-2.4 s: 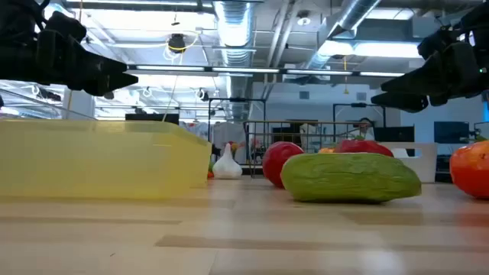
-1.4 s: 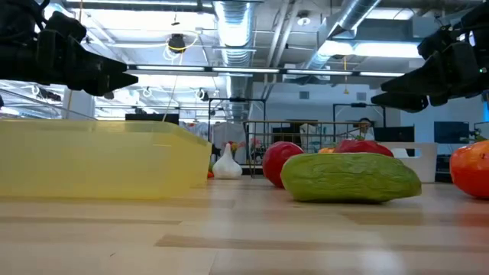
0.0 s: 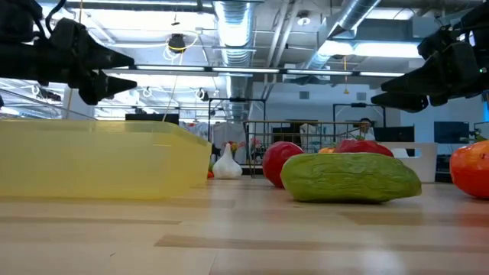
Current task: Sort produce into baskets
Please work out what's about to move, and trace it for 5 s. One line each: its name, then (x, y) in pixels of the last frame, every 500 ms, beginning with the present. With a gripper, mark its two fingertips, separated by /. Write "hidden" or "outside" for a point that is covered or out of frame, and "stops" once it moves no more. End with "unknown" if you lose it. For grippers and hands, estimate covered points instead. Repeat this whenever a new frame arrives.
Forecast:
red apple: hidden hidden hidden hidden hidden hidden (160, 124) (138, 96) (69, 92) (25, 106) (6, 118)
robot's left gripper: (136, 84)/(134, 64) (141, 73)/(153, 55) (155, 92)/(175, 85) (155, 138)/(174, 135) (150, 158)/(170, 158) (153, 159)/(167, 160) (157, 145)/(168, 145) (139, 89)/(147, 89) (58, 82)/(74, 82) (16, 116)/(35, 119) (10, 118)/(29, 121)

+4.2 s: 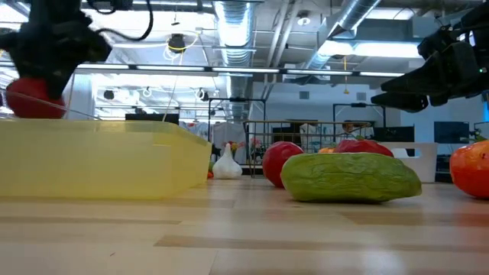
red apple: (36, 99) (17, 111) (6, 119) (5, 119) hidden hidden hidden hidden hidden hidden hidden
robot's left gripper: (34, 100)/(52, 101) (8, 117)/(28, 120) (10, 118)/(29, 121) (5, 117)/(29, 120) (34, 102)/(55, 97) (108, 91)/(131, 76) (144, 81)/(165, 62) (145, 81)/(166, 63) stops
robot's right gripper: (382, 92)/(372, 104) (382, 92)/(372, 103) (382, 92)/(372, 103) (382, 92)/(372, 103) (382, 92)/(372, 103) (382, 92)/(372, 103) (381, 87)/(372, 103) (384, 39)/(369, 71) (362, 48)/(350, 74) (342, 102)/(335, 117) (339, 150)/(335, 152)

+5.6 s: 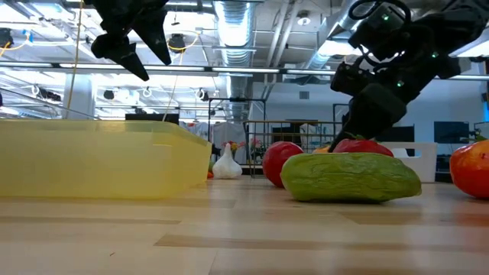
orange-red tomato: (329, 167) (330, 166) (328, 160) (312, 134) (274, 81) (255, 34) (252, 21) (251, 17) (251, 18) (232, 25) (182, 43)
robot's left gripper: (149, 79)/(168, 65) (150, 78)/(169, 65) (152, 77)/(170, 64) (169, 67)/(188, 48) (186, 54)/(207, 23) (210, 35)/outside (232, 39)/outside (240, 32)/outside (241, 28)/(253, 1) (241, 29)/(252, 2) (219, 40)/(231, 17)
robot's right gripper: (339, 164)/(335, 163) (337, 159)/(334, 159) (331, 148)/(328, 150) (311, 121)/(309, 125) (272, 63)/(272, 69) (257, 18)/(260, 20) (256, 10)/(260, 12) (256, 3)/(260, 6) (256, 4)/(260, 7) (256, 4)/(260, 7) (258, 23)/(262, 23)

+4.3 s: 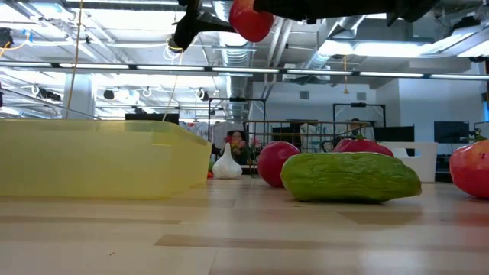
orange-red tomato: (251, 18) (202, 36) (153, 53) (103, 66) (54, 78) hidden hidden hidden hidden hidden hidden
red apple: (279, 164) (279, 164) (279, 164) (279, 164) (279, 164) (279, 164) (279, 164) (279, 164) (279, 164) (280, 157) (272, 122)
robot's left gripper: (241, 29)/(253, 1) (237, 32)/(249, 7) (168, 58)/(179, 37) (21, 76)/(34, 68) (36, 81)/(48, 77) (34, 81)/(49, 76) (55, 83)/(71, 73) (70, 84)/(87, 74) (71, 84)/(88, 75) (84, 83)/(100, 74) (161, 52)/(169, 31)
robot's right gripper: (256, 4)/(260, 7) (257, 8)/(260, 10) (268, 57)/(269, 55) (290, 96)/(286, 92) (294, 101)/(289, 96) (294, 101)/(289, 95) (290, 95)/(293, 102) (292, 93)/(302, 111) (270, 134)/(284, 144) (272, 166)/(285, 168) (259, 115)/(273, 128)

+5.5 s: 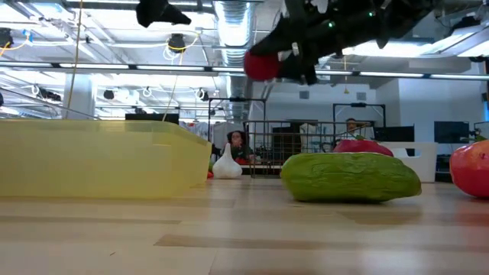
red apple: (262, 63) (258, 44) (258, 44) (258, 43) (258, 43) (258, 44) (258, 44) (251, 47) (201, 59) (98, 74) (54, 79)
robot's left gripper: (191, 23)/(196, 2) (235, 41)/(240, 33) (255, 51)/(263, 45) (258, 60)/(269, 50) (261, 54)/(271, 44) (261, 53)/(270, 45) (261, 53)/(270, 45) (259, 58)/(268, 50) (209, 76)/(214, 65) (63, 93)/(67, 87) (48, 91)/(52, 86)
robot's right gripper: (252, 51)/(262, 72) (253, 27)/(254, 59) (255, 25)/(255, 58) (255, 23)/(254, 57) (254, 26)/(255, 59) (254, 25)/(255, 61) (254, 27)/(255, 63) (257, 27)/(256, 64) (271, 56)/(272, 84) (276, 66)/(278, 94) (278, 69)/(279, 96)

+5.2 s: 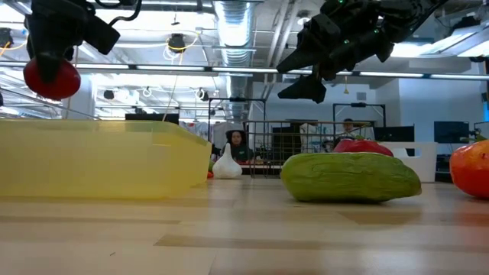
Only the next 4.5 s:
red apple: (52, 78) (57, 110) hidden hidden hidden hidden hidden hidden hidden hidden
dark red tomato: (363, 164) (363, 164) (363, 164) (363, 164) (363, 164) (363, 164) (342, 136) (308, 90) (274, 43) (256, 6)
robot's left gripper: (45, 90)/(46, 83) (43, 90)/(45, 81) (71, 94)/(77, 85) (83, 95)/(90, 87) (84, 95)/(91, 88) (92, 95)/(101, 86) (92, 95)/(101, 86) (111, 93)/(121, 84) (197, 46)/(207, 16) (226, 11)/outside
robot's right gripper: (278, 69)/(279, 96) (278, 69)/(279, 96) (289, 71)/(286, 101) (332, 78)/(309, 109) (368, 108)/(336, 124) (383, 125)/(347, 133) (376, 158)/(341, 159) (363, 162)/(335, 160) (283, 71)/(278, 72) outside

